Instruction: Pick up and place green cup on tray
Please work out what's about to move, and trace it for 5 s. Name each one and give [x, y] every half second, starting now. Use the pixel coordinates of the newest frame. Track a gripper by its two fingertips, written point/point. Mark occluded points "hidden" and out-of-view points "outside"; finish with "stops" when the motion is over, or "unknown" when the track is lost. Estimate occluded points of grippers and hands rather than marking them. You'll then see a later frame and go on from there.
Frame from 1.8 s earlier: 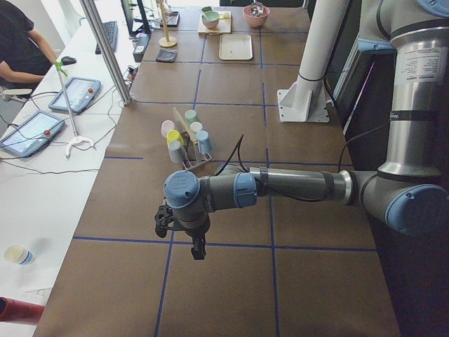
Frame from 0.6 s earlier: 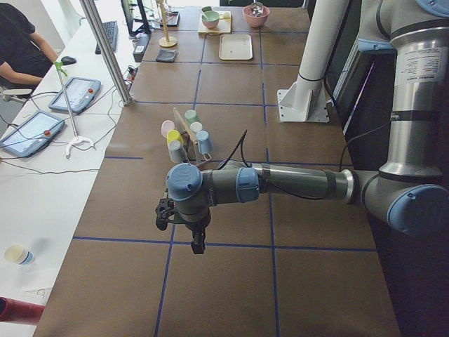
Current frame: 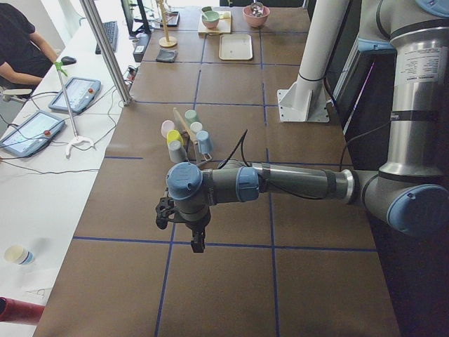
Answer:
robot's left gripper: [202, 247]/[204, 221] [202, 245]/[204, 219] [202, 245]/[204, 218] [201, 244]/[204, 217] [201, 244]/[204, 217] [201, 243]/[204, 217] [201, 243]/[204, 217] [201, 243]/[204, 217] [201, 242]/[203, 216] [201, 239]/[204, 213] [200, 237]/[204, 211]
robot's right gripper: [232, 8]/[230, 3] [232, 16]/[230, 11] [232, 26]/[231, 21] [234, 32]/[233, 28] [237, 36]/[236, 31] [238, 36]/[237, 32] [238, 36]/[237, 33] [238, 36]/[237, 34] [237, 36]/[237, 35] [236, 35]/[236, 34] [234, 33]/[234, 33]

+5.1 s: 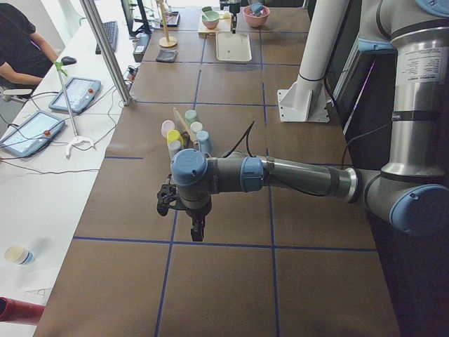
cream rectangular tray: [234, 46] [226, 50] [224, 66] [223, 84] [225, 92] [228, 98] [229, 103] stops
robot's right gripper: [233, 33]/[233, 33] [228, 40]/[228, 40] [230, 55]/[230, 55] [229, 70]/[229, 69] [233, 81]/[234, 80] [235, 83]/[235, 83] [234, 85]/[234, 85] [234, 85]/[234, 85] [234, 85]/[234, 84] [234, 84]/[234, 84] [232, 83]/[233, 79]

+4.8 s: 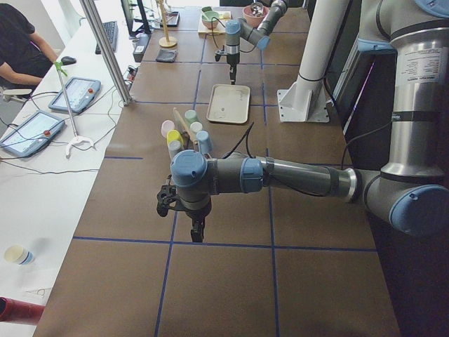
robot's left gripper: [200, 237]/[204, 211] [195, 218]/[201, 194] [194, 170]/[209, 156] [191, 130]/[208, 123] [196, 113]/[214, 112] [196, 103]/[213, 107] [196, 95]/[212, 104] [192, 92]/[206, 104] [190, 101]/[203, 111] [193, 110]/[206, 118] [195, 113]/[207, 122]
robot's right gripper: [233, 85]/[234, 82] [230, 74]/[232, 68] [226, 61]/[229, 55] [226, 58]/[229, 52] [224, 53]/[227, 48] [221, 42]/[223, 36] [221, 36]/[223, 31] [222, 34]/[225, 28] [224, 32]/[227, 27] [225, 31]/[227, 26] [224, 28]/[227, 23]

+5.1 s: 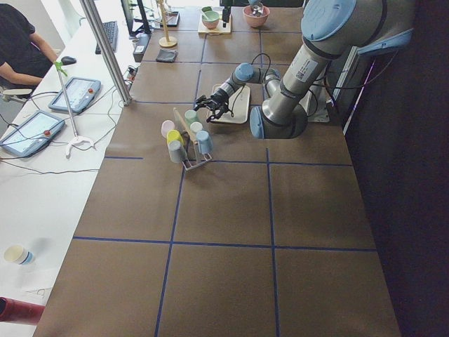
green cup: [192, 119] [192, 119] [192, 119] [192, 119] [192, 119] [190, 117] [189, 115] [189, 103] [192, 91] [198, 77] [203, 79]
robot's left gripper: [194, 113]/[207, 122] [191, 113]/[203, 122] [188, 116]/[199, 125] [187, 118]/[198, 128] [186, 120]/[197, 129] [186, 121]/[195, 128] [184, 114]/[192, 121] [184, 105]/[193, 113] [187, 86]/[196, 97] [192, 72]/[201, 80] [194, 72]/[201, 70]

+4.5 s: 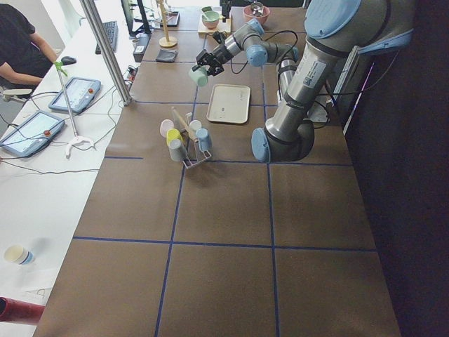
green cup: [199, 77] [204, 79] [209, 81] [216, 86] [224, 92] [229, 94] stops
robot's left gripper: [193, 72]/[201, 79] [194, 72]/[201, 69] [202, 76]/[208, 70] [211, 90]/[217, 84] [222, 96]/[227, 89] [224, 97]/[230, 90] stops

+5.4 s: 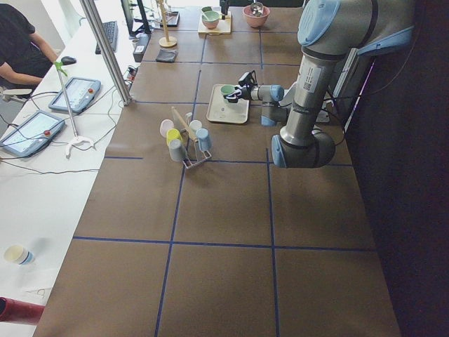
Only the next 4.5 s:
robot's left gripper: [224, 97]/[231, 89] [224, 99]/[231, 91] [224, 96]/[233, 87] [225, 72]/[235, 64] [213, 67]/[223, 59] [196, 76]/[205, 68] [181, 96]/[189, 88] [185, 128]/[192, 116] [185, 172]/[193, 155] [192, 226]/[198, 202]
robot's right gripper: [223, 20]/[226, 15] [223, 20]/[226, 15] [223, 20]/[226, 15] [223, 20]/[226, 15] [223, 19]/[225, 14] [222, 16]/[224, 12] [222, 15]/[224, 11] [221, 15]/[224, 11] [222, 14]/[224, 10] [226, 10]/[226, 4]

